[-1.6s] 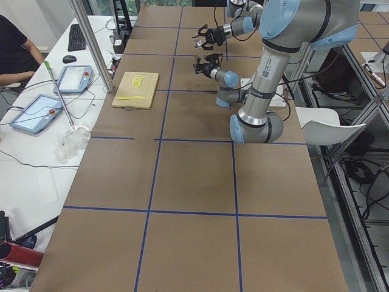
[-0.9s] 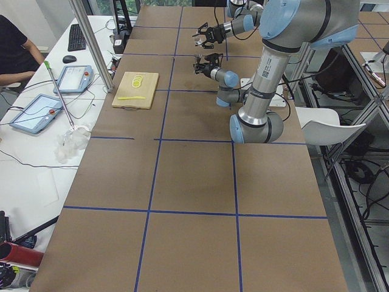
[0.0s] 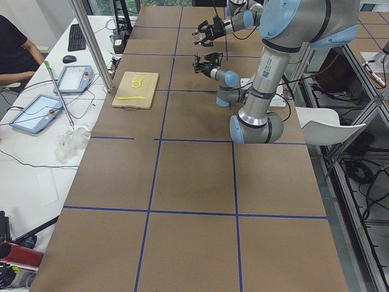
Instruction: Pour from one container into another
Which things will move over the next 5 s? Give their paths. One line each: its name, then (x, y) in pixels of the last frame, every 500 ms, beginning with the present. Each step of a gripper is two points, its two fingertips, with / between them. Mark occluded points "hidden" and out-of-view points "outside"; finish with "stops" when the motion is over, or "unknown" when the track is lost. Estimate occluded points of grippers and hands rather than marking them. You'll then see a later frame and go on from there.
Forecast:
steel jigger: (198, 63) (193, 71) (189, 78) (185, 85) (182, 104) (180, 125) (178, 139) (179, 138) (181, 136) (183, 138) (187, 144)
robot's left gripper: (194, 65)/(196, 64) (191, 67)/(194, 66) (187, 72)/(189, 71) (181, 87)/(183, 86) (179, 109)/(181, 107) (175, 132)/(176, 131) (172, 143)/(174, 141) (175, 141)/(177, 138) (176, 136)/(178, 133) (178, 138)/(179, 135) (183, 147)/(184, 144)

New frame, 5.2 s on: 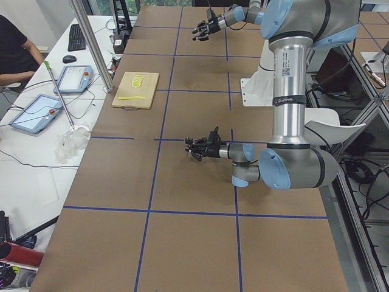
steel jigger: (189, 147) (191, 148) (193, 150) stops
robot's left gripper: (185, 149)/(186, 146) (188, 151)/(189, 148) (189, 152)/(191, 150) (190, 153)/(191, 150) (190, 156)/(194, 147) (192, 159)/(198, 146) (195, 161)/(202, 148) (201, 168)/(208, 154) (202, 181)/(209, 165) (201, 190)/(207, 172) (175, 188)/(180, 171)

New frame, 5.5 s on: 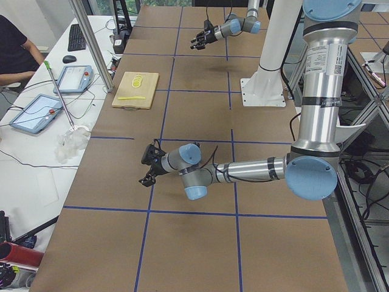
small clear glass cup: (194, 44) (194, 50) (194, 53) stops
robot's left gripper: (138, 181)/(144, 165) (135, 179)/(141, 162) (136, 176)/(142, 159) (135, 174)/(142, 157) stops
robot's right gripper: (191, 49)/(191, 44) (190, 55)/(191, 51) (190, 58)/(190, 54) (192, 57)/(192, 53) (193, 58)/(193, 54) (194, 58)/(194, 54) (194, 58)/(194, 54) (194, 58)/(194, 54) (194, 58)/(194, 54) (197, 58)/(196, 51) (199, 58)/(199, 51)

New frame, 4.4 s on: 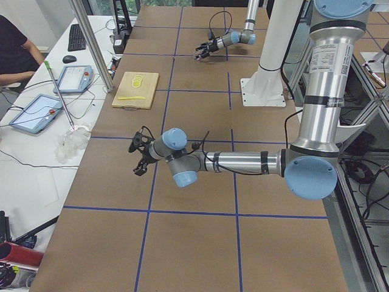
robot's left gripper: (135, 171)/(142, 154) (136, 171)/(143, 155) (140, 175)/(147, 158) (142, 178)/(148, 161) (143, 183)/(148, 165) (141, 185)/(146, 167) (132, 188)/(138, 170) (133, 192)/(143, 174) (155, 204)/(165, 186) (170, 205)/(177, 184) (171, 209)/(179, 189)
robot's right gripper: (196, 58)/(196, 51) (198, 58)/(198, 52) (204, 54)/(203, 48) (207, 45)/(205, 39) (204, 41)/(202, 36) (193, 35)/(192, 29) (184, 25)/(183, 19) (190, 18)/(188, 13) (196, 13)/(194, 9) stops

